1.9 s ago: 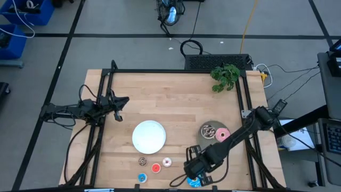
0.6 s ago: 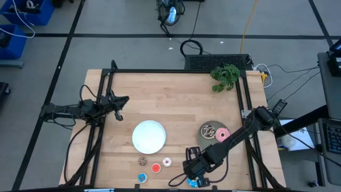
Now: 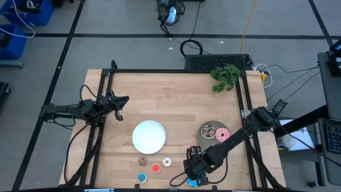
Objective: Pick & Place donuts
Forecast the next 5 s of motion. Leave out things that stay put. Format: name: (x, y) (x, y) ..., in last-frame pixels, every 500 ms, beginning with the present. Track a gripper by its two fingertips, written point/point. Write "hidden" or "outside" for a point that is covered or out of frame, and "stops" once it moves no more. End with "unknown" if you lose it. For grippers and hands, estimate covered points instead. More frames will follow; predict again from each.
large blue donut: (194, 180) (194, 180) (194, 180) (196, 179) (199, 175) hidden hidden hidden (217, 145) stops
robot's right gripper: (194, 173)/(192, 166) (194, 179)/(192, 169) (195, 179)/(193, 171) (193, 175)/(193, 172) (198, 162)/(198, 162) (210, 140)/(210, 139) (215, 139)/(215, 139) (214, 140)/(214, 139) (217, 143)/(218, 137) (217, 143)/(219, 135) (209, 137)/(209, 132)

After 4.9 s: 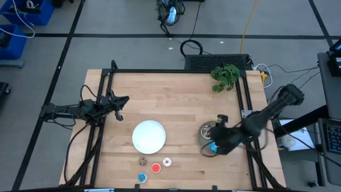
robot's left gripper: (130, 96)/(130, 98) (128, 94)/(129, 95) (127, 93)/(128, 94) (128, 94)/(129, 95) (140, 101)/(140, 101) (146, 118)/(146, 118) (144, 160)/(144, 161) (144, 169)/(145, 172) (145, 177)/(147, 187) (141, 172)/(146, 183) (138, 170)/(144, 182)
robot's right gripper: (210, 138)/(211, 131) (213, 124)/(213, 124) (214, 126)/(214, 126) stops

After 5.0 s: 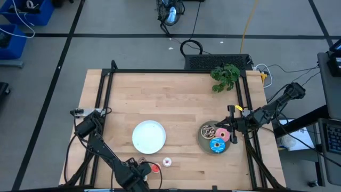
small blue donut: (142, 178) hidden hidden hidden hidden hidden hidden hidden hidden hidden (158, 130)
robot's left gripper: (138, 170)/(144, 182) (140, 169)/(144, 182) (139, 170)/(143, 183) (141, 172)/(144, 180) (143, 173)/(144, 177) (147, 164)/(148, 168) (148, 129)/(149, 133) (154, 129)/(155, 132) (155, 127)/(157, 135) (154, 125)/(157, 136) (151, 140)/(154, 151)

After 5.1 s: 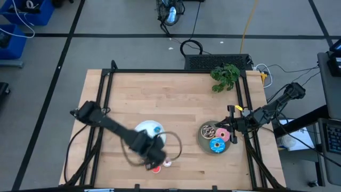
robot's left gripper: (148, 146)/(152, 156) (155, 159)/(157, 167) (158, 159)/(159, 173) (160, 161)/(160, 173) (159, 162)/(158, 175) (158, 163)/(158, 174) (158, 162)/(158, 174) (159, 165)/(159, 173) (158, 167)/(158, 172) (155, 150)/(155, 155) (149, 132)/(149, 137)

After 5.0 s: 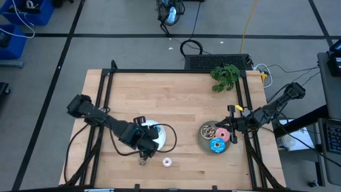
robot's left gripper: (149, 132)/(149, 137) (150, 132)/(151, 136) (149, 129)/(149, 134) (149, 129)/(150, 133) (148, 127)/(150, 136) (148, 125)/(151, 136) (152, 139)/(154, 149) (145, 156)/(146, 161) (144, 162)/(146, 167) (139, 157)/(146, 165) (137, 158)/(147, 166)

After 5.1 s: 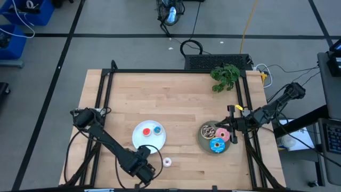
robot's left gripper: (136, 159)/(146, 167) (136, 158)/(146, 166) (137, 158)/(147, 166) (138, 157)/(148, 164) (138, 158)/(147, 166) (142, 163)/(146, 168) (150, 162)/(152, 167) (152, 141)/(154, 146) (156, 140)/(158, 145) (156, 139)/(158, 145) (154, 136)/(157, 146)

